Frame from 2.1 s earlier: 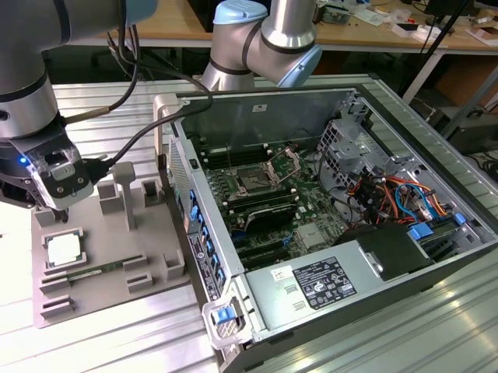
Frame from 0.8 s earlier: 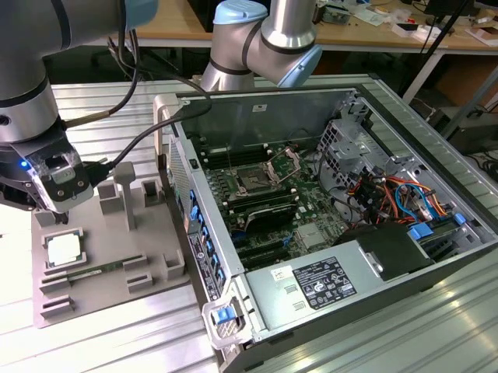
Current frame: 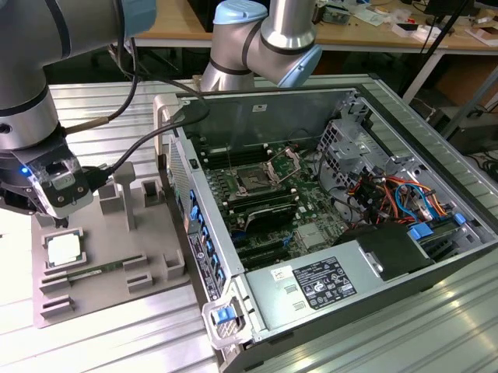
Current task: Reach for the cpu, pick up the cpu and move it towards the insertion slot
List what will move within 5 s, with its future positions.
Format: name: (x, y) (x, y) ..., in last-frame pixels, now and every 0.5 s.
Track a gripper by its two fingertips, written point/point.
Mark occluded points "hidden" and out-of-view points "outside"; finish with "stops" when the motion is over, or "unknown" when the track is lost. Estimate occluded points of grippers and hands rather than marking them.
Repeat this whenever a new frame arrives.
robot gripper: (58, 227)/(65, 225) (58, 229)/(65, 227) (58, 231)/(65, 229) (57, 233)/(64, 232) (57, 235)/(64, 234) (56, 237)/(63, 236) (55, 240)/(62, 238) (55, 242)/(62, 240) (55, 244)/(62, 242) stops

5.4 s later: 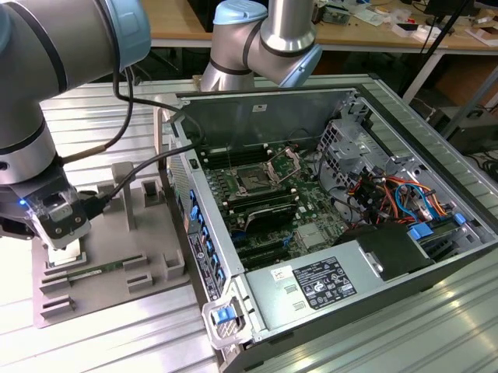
robot gripper: (56, 249)/(64, 247) (57, 250)/(64, 248) (57, 251)/(65, 249) (58, 251)/(65, 249) (58, 252)/(66, 250) (59, 252)/(67, 251) (60, 253)/(67, 251) (60, 254)/(67, 252) (61, 254)/(68, 253) (61, 254)/(68, 253) (55, 256)/(73, 251)

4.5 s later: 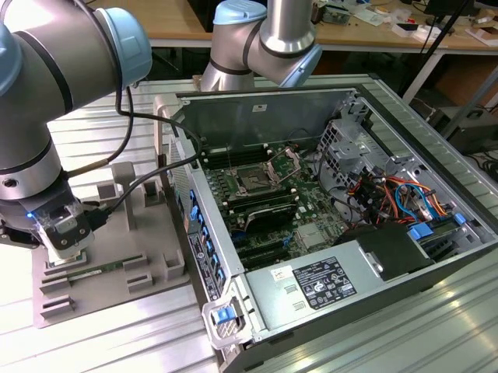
robot gripper: (61, 254)/(68, 253) (55, 256)/(73, 251) (49, 258)/(78, 250) (46, 259)/(82, 249) (46, 259)/(82, 249) (45, 258)/(82, 248) (45, 257)/(82, 248) (44, 257)/(82, 247) (41, 257)/(85, 246) stops

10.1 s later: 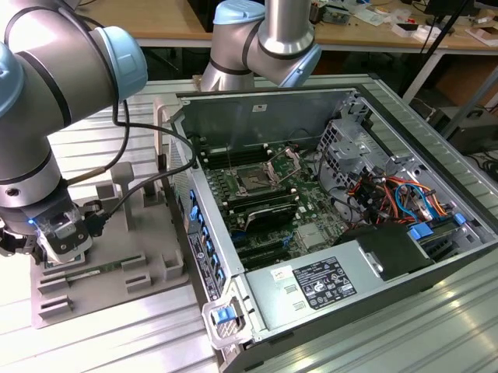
robot gripper: (39, 263)/(86, 251) (41, 263)/(84, 252) (42, 262)/(82, 253) (42, 262)/(82, 253) (41, 261)/(81, 251) (39, 259)/(81, 249) (39, 258)/(80, 248) stops

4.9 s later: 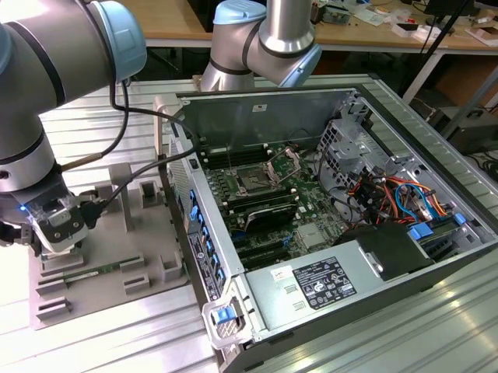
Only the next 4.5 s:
square silver CPU: (58, 241) (57, 240) (57, 239) (56, 239) (55, 237) (55, 236) (54, 235) (54, 234) stops
robot gripper: (37, 255)/(79, 245) (36, 254)/(78, 244) (36, 253)/(78, 243) (35, 252)/(78, 242) (34, 251)/(77, 241) (34, 250)/(77, 240) (33, 249)/(76, 239) (32, 248)/(76, 238) stops

